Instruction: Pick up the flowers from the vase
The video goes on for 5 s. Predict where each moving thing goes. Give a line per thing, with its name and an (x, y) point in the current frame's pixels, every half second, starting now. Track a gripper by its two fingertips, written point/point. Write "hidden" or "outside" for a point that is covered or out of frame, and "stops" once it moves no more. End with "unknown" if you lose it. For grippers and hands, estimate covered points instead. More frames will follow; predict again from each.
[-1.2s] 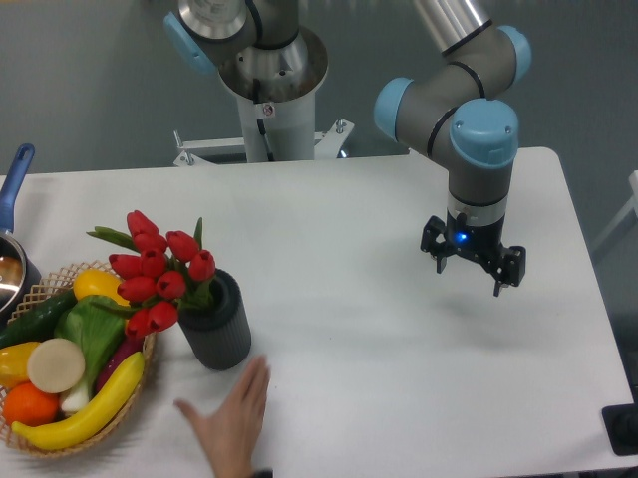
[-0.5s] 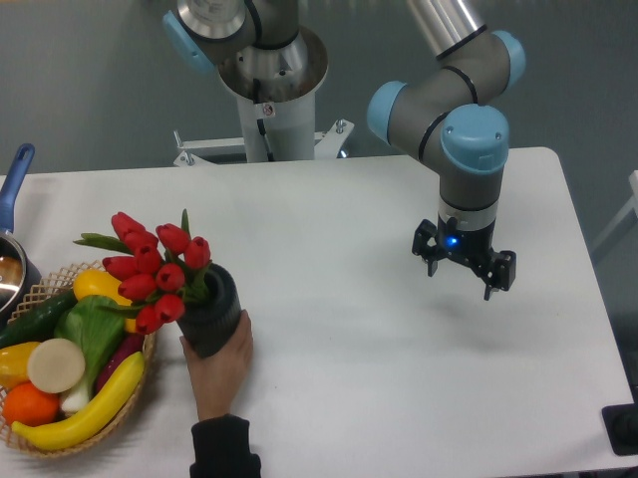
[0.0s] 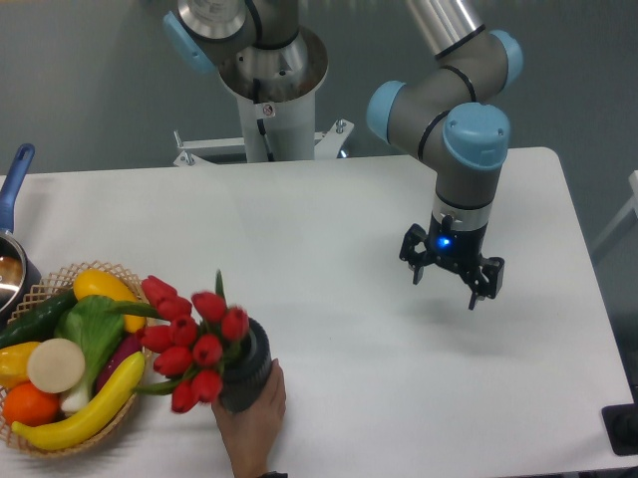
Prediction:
red tulip bouquet: (191, 345) (187, 333) (187, 333) (187, 333) (187, 333) (186, 334) (190, 335) (208, 316) (213, 291) (259, 261) (317, 230)
gripper: (471, 301)/(420, 279) (448, 318)/(393, 295) (374, 329)/(317, 295) (264, 338)/(219, 292) (240, 351)/(201, 302) (229, 366)/(194, 318) (211, 341)/(211, 341) (220, 326)/(220, 326) (217, 300)/(217, 300) (240, 287)/(240, 287) (320, 251)/(320, 251)

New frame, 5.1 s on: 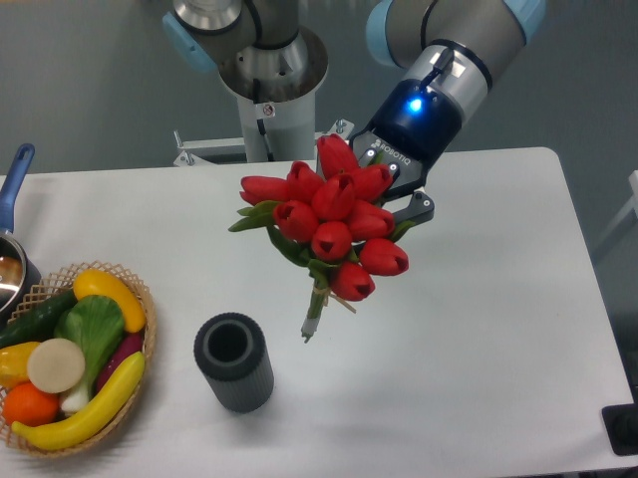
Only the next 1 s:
red tulip bouquet: (330, 223) (417, 238) (474, 266)
gripper: (321, 250)/(321, 250) (428, 255)/(428, 255) (479, 262)/(478, 262)

